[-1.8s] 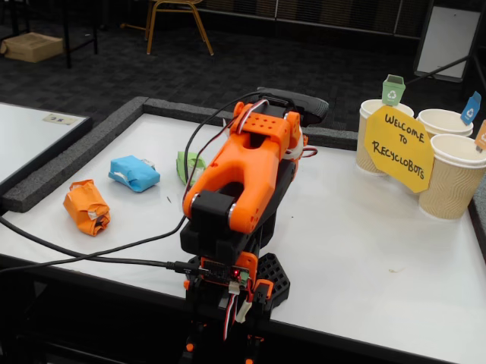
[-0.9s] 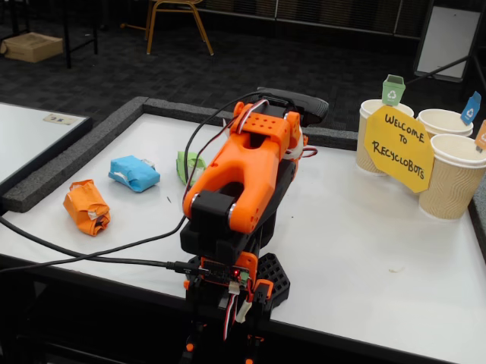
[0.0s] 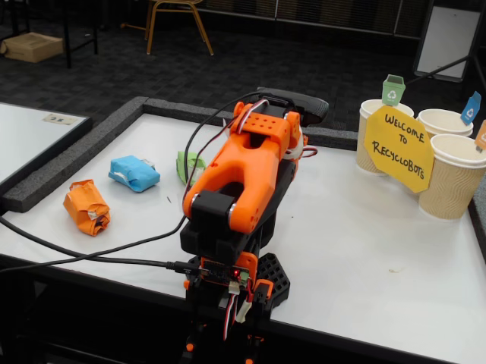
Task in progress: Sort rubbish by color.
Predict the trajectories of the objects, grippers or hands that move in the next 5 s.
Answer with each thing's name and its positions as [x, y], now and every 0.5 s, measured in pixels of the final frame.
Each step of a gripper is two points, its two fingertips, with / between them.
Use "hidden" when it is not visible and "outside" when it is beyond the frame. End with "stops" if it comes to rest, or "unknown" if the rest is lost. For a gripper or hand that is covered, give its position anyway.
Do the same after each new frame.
gripper: [283, 192]/[283, 192] [283, 192]/[283, 192] [283, 192]/[283, 192] [283, 192]/[283, 192] [283, 192]/[283, 192] [283, 192]/[283, 192] [285, 183]/[285, 183] [290, 123]/[292, 115] [291, 90]/[294, 81] [248, 123]/[249, 116] [217, 155]/[215, 150]

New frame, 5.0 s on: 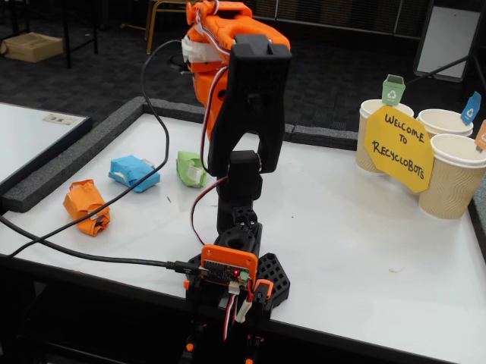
gripper: [217, 155]/[215, 150] [198, 138]/[195, 133] [181, 109]/[177, 102] [171, 106]/[167, 99] [170, 133]/[166, 128] [165, 134]/[168, 128] [190, 159]/[210, 153] [186, 163]/[210, 155] [180, 178]/[204, 170] [179, 189]/[198, 182] [176, 188]/[179, 187]

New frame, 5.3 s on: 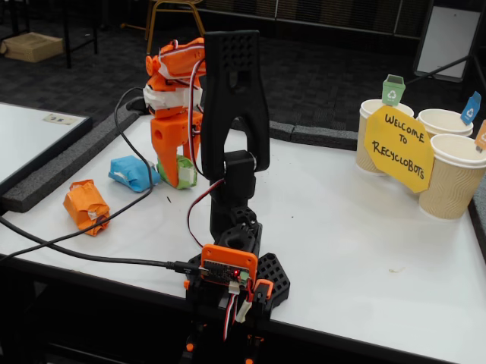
green crumpled paper: [178, 171] [175, 125] [211, 84] [267, 81] [311, 91] [338, 87] [358, 80] [375, 77] [388, 76] [393, 79] [397, 77]
gripper: [176, 188]/[179, 187] [176, 150]/[178, 149] [201, 84]/[201, 83] [274, 97]/[275, 95] [314, 106]/[315, 104] [345, 100]/[346, 97] [352, 96]/[353, 94] [368, 102]/[369, 99] [389, 76]/[390, 74] [396, 91]/[397, 89] [400, 88]/[401, 85]

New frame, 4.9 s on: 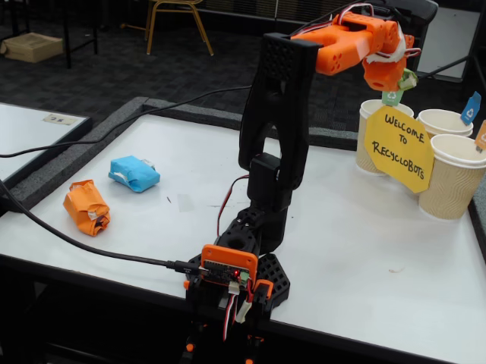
green crumpled paper: [397, 77] [398, 76] [355, 99] [312, 148] [312, 148] [312, 148] [312, 148] [312, 148] [312, 148] [317, 149] [329, 151]
gripper: [400, 88]/[401, 86] [400, 88]/[403, 82] [399, 93]/[405, 80] [403, 95]/[408, 85] [342, 106]/[345, 101] [311, 110]/[312, 105] [303, 129]/[307, 117] [290, 131]/[293, 119] [303, 138]/[307, 122] [299, 166]/[304, 152] [318, 164]/[322, 153]

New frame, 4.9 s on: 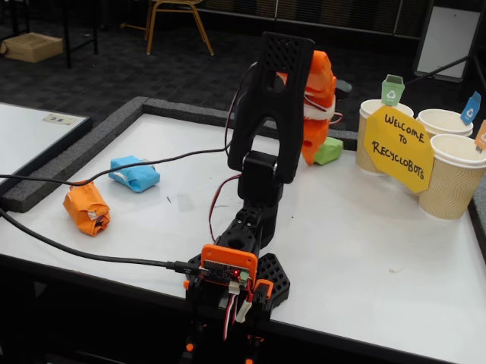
green crumpled paper: [326, 150] [342, 155] [342, 155] [345, 156] [346, 157] [346, 158] [345, 157] [341, 157] [341, 157] [347, 158] [352, 159]
gripper: [313, 164]/[317, 152] [326, 166]/[329, 160] [316, 163]/[320, 150] [330, 160]/[336, 145] [342, 163]/[347, 152] [342, 164]/[343, 161] [340, 165]/[340, 165] [301, 170]/[301, 170] [309, 170]/[312, 162] [336, 159]/[340, 149] [351, 164]/[357, 154]

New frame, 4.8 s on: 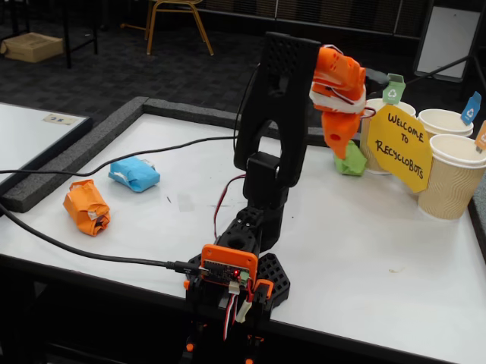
green crumpled paper: [350, 158] [354, 159] [353, 158] [349, 157] [345, 156] [333, 153] [317, 149] [318, 151] [316, 152] [313, 150] [308, 149]
gripper: [345, 158]/[350, 148] [350, 171]/[356, 160] [351, 164]/[351, 164] [340, 170]/[340, 170] [333, 172]/[336, 166] [336, 164]/[341, 154] [344, 147]/[348, 136] [325, 146]/[329, 134] [319, 154]/[323, 141] [318, 157]/[322, 143] [312, 159]/[316, 146]

